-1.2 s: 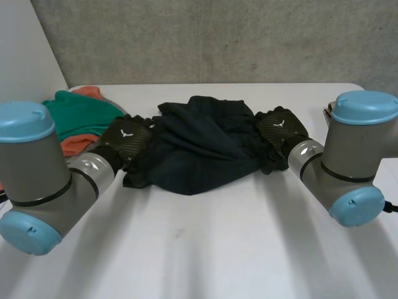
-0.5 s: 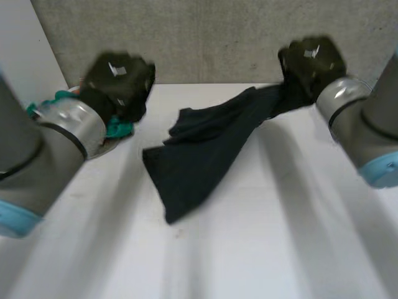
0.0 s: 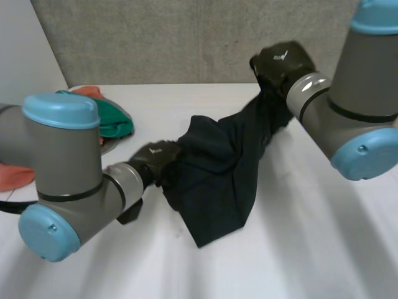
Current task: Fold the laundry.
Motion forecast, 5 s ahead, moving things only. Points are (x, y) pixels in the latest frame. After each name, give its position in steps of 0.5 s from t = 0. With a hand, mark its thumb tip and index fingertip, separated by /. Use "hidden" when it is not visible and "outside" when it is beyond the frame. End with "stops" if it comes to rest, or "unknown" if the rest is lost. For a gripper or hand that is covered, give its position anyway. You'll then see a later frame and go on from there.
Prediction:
dark navy shorts: (225, 166) (231, 143) (229, 145) (225, 154) (225, 162) (224, 163) (246, 154) (190, 118) (199, 177) stops
left robot hand: (171, 185)/(182, 164) (203, 197)/(213, 183) (175, 166)/(185, 154) (132, 123)/(142, 115) (134, 136)/(141, 89) (146, 170)/(158, 116) (165, 173)/(172, 156) (131, 45)/(147, 29) (155, 93)/(162, 39) (118, 181)/(142, 137) (120, 189)/(140, 153)
right robot hand: (264, 96)/(258, 82) (236, 76)/(228, 70) (245, 87)/(237, 79) (262, 107)/(256, 93) (275, 123)/(267, 77) (256, 194)/(252, 174) (284, 114)/(276, 102) (330, 11)/(320, 0) (259, 90)/(265, 37) (289, 199)/(262, 156) (285, 187)/(265, 155)

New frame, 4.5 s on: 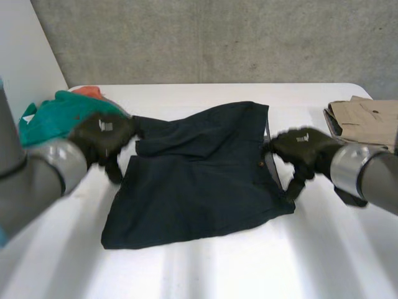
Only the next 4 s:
dark navy shorts: (199, 178) (199, 177) (198, 175) (199, 175) (203, 168) (206, 118) (209, 68) (211, 49) (210, 131)
left robot hand: (118, 181)/(142, 137) (120, 189)/(140, 153) (122, 196)/(139, 168) (124, 215)/(141, 191) (128, 266)/(154, 234) outside outside outside (130, 159)/(140, 142)
right robot hand: (289, 199)/(262, 156) (285, 187)/(265, 155) (281, 176)/(267, 153) (276, 169)/(269, 154) (271, 178)/(267, 159) outside outside outside (270, 154)/(261, 137)

